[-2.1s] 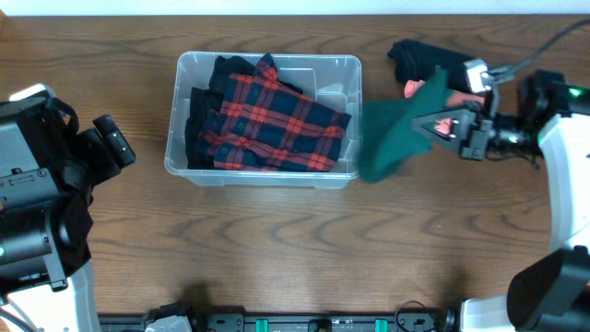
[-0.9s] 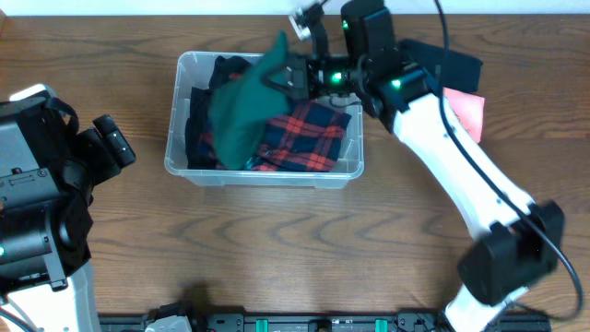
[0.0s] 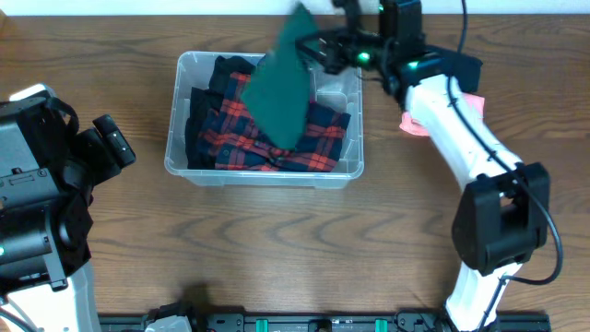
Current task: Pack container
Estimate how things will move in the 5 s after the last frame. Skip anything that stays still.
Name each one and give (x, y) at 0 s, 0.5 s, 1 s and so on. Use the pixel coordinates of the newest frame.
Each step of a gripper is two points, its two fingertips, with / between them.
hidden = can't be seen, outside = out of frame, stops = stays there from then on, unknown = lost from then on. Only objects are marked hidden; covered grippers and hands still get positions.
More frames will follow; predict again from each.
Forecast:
green garment: (280, 85) (187, 106) (265, 100) (277, 64) (258, 93) (275, 99) (292, 105) stops
pink printed shirt: (442, 114) (442, 114) (442, 114) (442, 114) (442, 114) (442, 114) (442, 114) (442, 114) (442, 114) (439, 113) (408, 107)
robot's right gripper: (288, 38)/(288, 38) (235, 71)/(235, 71) (314, 74)/(314, 74) (270, 25)/(270, 25) (310, 74)/(310, 74) (337, 94)/(355, 91) (332, 60)/(343, 56) (458, 53)/(495, 65) (474, 112)/(496, 130) (457, 116)/(469, 125) (451, 98)/(451, 98)

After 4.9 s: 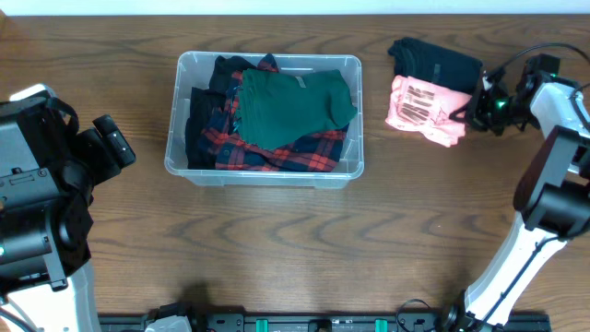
pink printed shirt: (428, 110) (331, 98) (234, 86) (221, 128) stops
dark navy folded garment: (435, 65) (435, 65) (435, 65) (435, 65) (435, 65) (435, 65) (435, 65) (434, 65) (425, 66) (375, 67) (267, 65)
robot's right gripper: (452, 114)/(452, 114) (383, 36)/(383, 36) (241, 86)/(241, 86) (248, 132)/(248, 132) (267, 114)/(291, 107) (443, 40)/(473, 49) (479, 67)/(498, 85) (463, 69)/(477, 87) (452, 78)/(454, 81) (439, 15)/(440, 16) (299, 37)/(300, 37)

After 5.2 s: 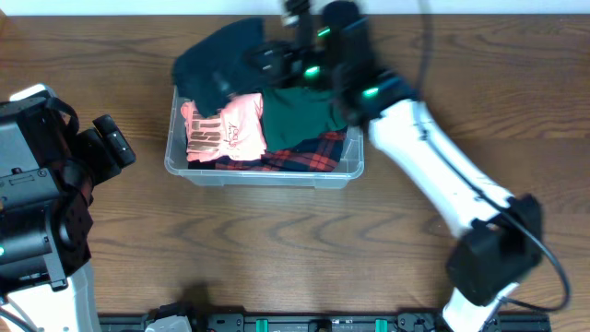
green garment: (295, 106) (295, 106) (304, 111) (311, 115) (316, 114) (324, 112) stops
pink printed shirt: (224, 128) (224, 130) (231, 133) (236, 134) (240, 134) (246, 131) stops
dark navy folded garment: (223, 65) (212, 86) (220, 86) (227, 87) (235, 88) (245, 86) stops
clear plastic bin: (265, 119) (265, 119) (271, 123) (277, 126) (282, 126) (289, 125) stops
red and navy plaid shirt: (273, 124) (273, 124) (279, 128) (285, 132) (290, 131) (297, 130) stops
robot's right gripper: (242, 58)/(244, 58) (249, 90)/(252, 91) (265, 88)/(277, 90) (218, 61)/(233, 58) (218, 99)/(229, 97) (219, 91)/(236, 87) (230, 82)/(247, 79) (241, 69)/(262, 64) (367, 37)/(420, 30) (395, 96)/(449, 92) (426, 86)/(488, 84)

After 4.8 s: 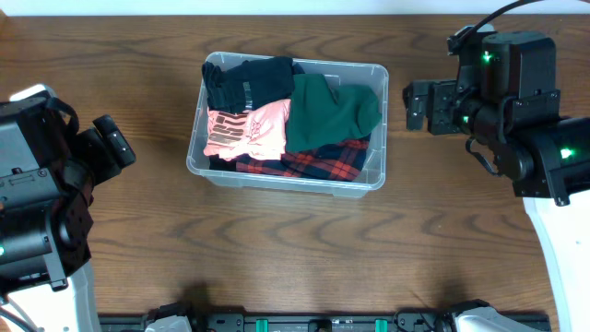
robot's left gripper: (46, 157)/(108, 130) (46, 157)/(108, 130) (46, 157)/(108, 130) (46, 157)/(108, 130) (46, 157)/(108, 130) (46, 157)/(108, 130) (46, 157)/(108, 130) (58, 170)/(126, 149) (130, 196)/(181, 185) (147, 204)/(195, 196) (151, 208)/(199, 201)
robot's right gripper: (408, 91)/(466, 88) (464, 95)/(530, 99) (448, 165)/(503, 172) (452, 188)/(500, 200) (442, 195)/(487, 206) stops

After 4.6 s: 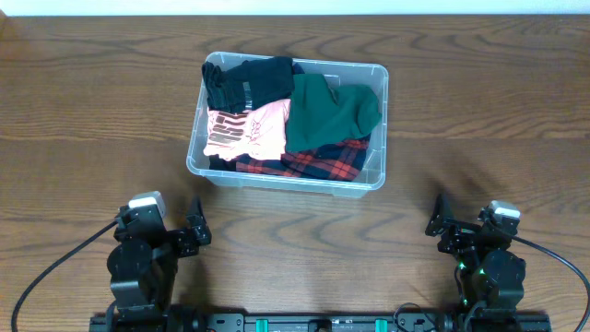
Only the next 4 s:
robot's left gripper: (148, 205)/(196, 197) (152, 209)/(200, 202) (152, 209)/(200, 203) (157, 210)/(203, 204) stops

